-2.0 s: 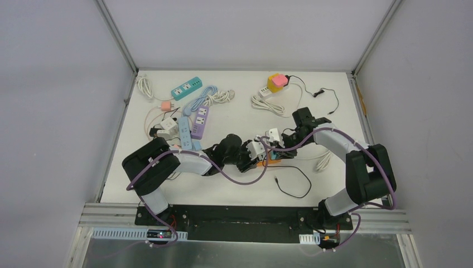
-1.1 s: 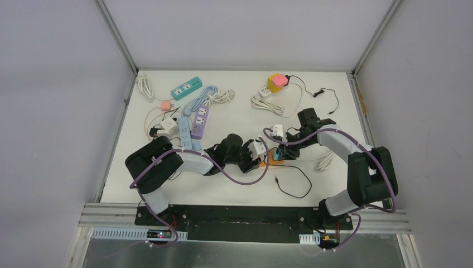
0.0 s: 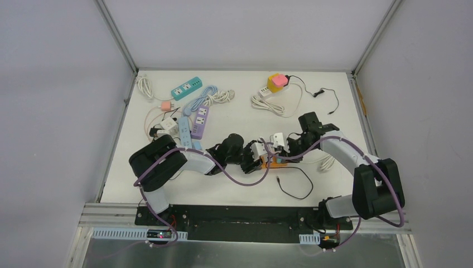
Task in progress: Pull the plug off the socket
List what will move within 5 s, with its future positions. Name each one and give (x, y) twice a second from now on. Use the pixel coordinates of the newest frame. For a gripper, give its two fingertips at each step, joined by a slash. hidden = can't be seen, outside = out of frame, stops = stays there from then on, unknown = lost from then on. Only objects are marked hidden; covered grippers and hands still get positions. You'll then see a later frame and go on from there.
teal plug with black cable: (279, 158) (280, 158) (282, 156) (284, 155) (288, 153) (287, 151) (286, 150) (286, 151) (284, 153) stops
robot's left gripper: (260, 158)/(263, 167) (261, 158)/(264, 167) (262, 158)/(265, 167) (261, 157)/(265, 165) (259, 153)/(266, 163) (256, 151)/(263, 163) (266, 144)/(273, 154) (278, 146)/(286, 153) (286, 147)/(289, 150) stops
robot's right gripper: (281, 161)/(280, 156) (282, 163)/(281, 158) (282, 161)/(281, 156) (285, 159)/(284, 154) (289, 156)/(289, 152) (288, 153)/(289, 150) (287, 153)/(287, 151) stops

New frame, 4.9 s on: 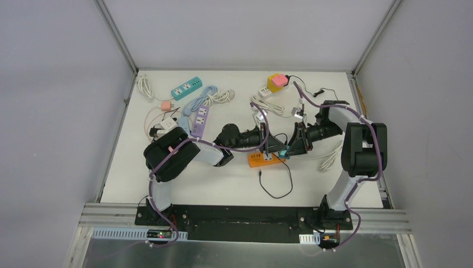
teal plug with black cable: (283, 153) (282, 157) (245, 127) (211, 107) (182, 103) (160, 103) (159, 105) (162, 108) (166, 111) stops
robot's left gripper: (286, 147)/(287, 148) (282, 150)/(282, 151) (250, 124)/(251, 125) (210, 93)/(213, 94) (179, 94)/(182, 93) (151, 91)/(155, 89) (154, 99)/(157, 97) (162, 103)/(165, 101) (164, 108)/(170, 103) (147, 98)/(162, 88) (142, 105)/(160, 96)
robot's right gripper: (285, 154)/(284, 152) (287, 157)/(284, 147) (294, 153)/(292, 142) (294, 154)/(293, 143) (294, 154)/(299, 147) (294, 150)/(300, 144) (294, 152)/(300, 146) (294, 155)/(299, 149) (294, 157)/(298, 151) (294, 158)/(298, 152) (301, 150)/(308, 139)

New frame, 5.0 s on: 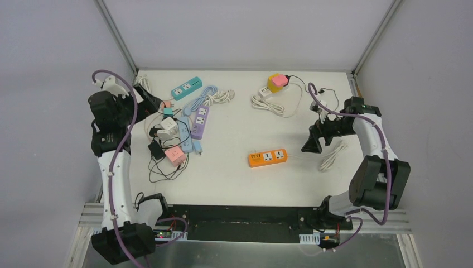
orange power strip: (268, 158) (268, 158) (268, 158) (268, 158) (268, 158) (268, 157) (269, 155) (278, 145) (307, 125) (329, 122) (339, 124)
robot's left gripper: (143, 107)/(160, 97) (166, 120)/(178, 110) (201, 139)/(213, 132) (209, 138)/(222, 131) stops
robot's right gripper: (302, 149)/(309, 138) (297, 148)/(303, 136) (280, 160)/(279, 141) (270, 166)/(267, 147) (269, 166)/(267, 149) (268, 164)/(267, 150) (268, 162)/(268, 152) (277, 150)/(279, 141) (302, 128)/(310, 123) (325, 120)/(335, 122) (335, 126)/(345, 130)

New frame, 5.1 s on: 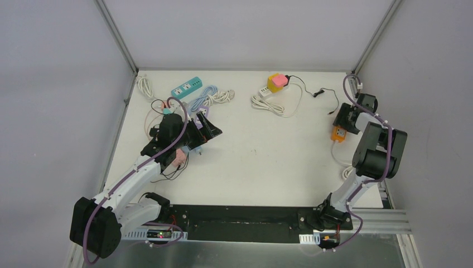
bundled white cord: (268, 106) (268, 106) (268, 106) (268, 106) (268, 106) (268, 106) (268, 106) (268, 106) (270, 108) (270, 117) (264, 132)
black plug with cable: (287, 79) (287, 79) (287, 79) (287, 79) (287, 79) (287, 79) (287, 79) (287, 79) (287, 79) (287, 83) (285, 90)
robot's left gripper: (209, 138)/(222, 131) (209, 139)/(222, 131) (210, 139)/(223, 131) (214, 138)/(227, 131) (231, 127)/(247, 126) (251, 104)/(268, 105) (255, 90)/(269, 89) (254, 94)/(265, 92) (257, 99)/(265, 98) (258, 107)/(265, 106) (252, 119)/(259, 119)
robot's right gripper: (335, 124)/(347, 129) (336, 121)/(350, 128) (330, 113)/(345, 119) (316, 115)/(326, 118) (308, 127)/(314, 130) (307, 129)/(313, 130) (307, 131)/(312, 133) (307, 133)/(312, 135) stops

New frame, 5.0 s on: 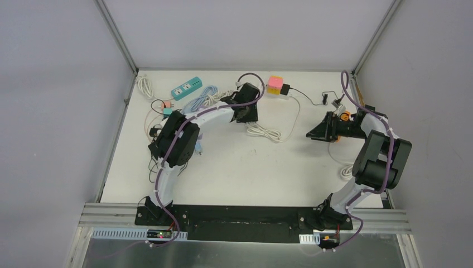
bundled white cord: (264, 133) (253, 141) (243, 147) (243, 151) stops
black plug with cable: (285, 90) (283, 93) (281, 95) (281, 96) (281, 96) (281, 96) (281, 96) (281, 96) (281, 96) (281, 96) (279, 102)
robot's left gripper: (250, 121)/(258, 120) (239, 129)/(246, 128) (228, 134)/(233, 134) (221, 142)/(224, 142) (216, 127)/(226, 127) (199, 123)/(219, 122) (213, 118)/(233, 119) (215, 103)/(234, 104) (223, 101)/(240, 99) (227, 100)/(242, 98) (228, 102)/(243, 100)
robot's right gripper: (307, 135)/(311, 137) (307, 135)/(311, 138) (307, 136)/(311, 138) (306, 136)/(311, 138) (312, 124)/(318, 123) (309, 108)/(317, 101) (291, 103)/(300, 93) (283, 99)/(293, 92) (278, 95)/(286, 89) (278, 94)/(283, 91) (278, 98)/(281, 96)

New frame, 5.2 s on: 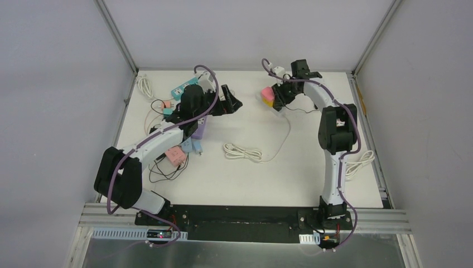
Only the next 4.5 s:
white socket with yellow and pink cube: (271, 98) (257, 132) (259, 149) (261, 151) (262, 150) hidden hidden hidden (264, 153) (264, 153)
black plug with cable: (278, 104) (268, 136) (272, 151) (274, 154) (274, 153) hidden hidden hidden hidden (276, 153)
robot's left gripper: (228, 104)/(242, 103) (233, 121)/(244, 133) (247, 148)/(255, 168) (251, 153)/(256, 174) (262, 147)/(263, 169) (265, 145)/(264, 163) (264, 145)/(264, 158) stops
robot's right gripper: (275, 106)/(278, 103) (266, 139)/(267, 135) (269, 155)/(270, 151) (274, 158)/(276, 144) (281, 149)/(286, 144) (280, 144)/(284, 139) (276, 148)/(281, 144) (274, 151)/(278, 149) stops

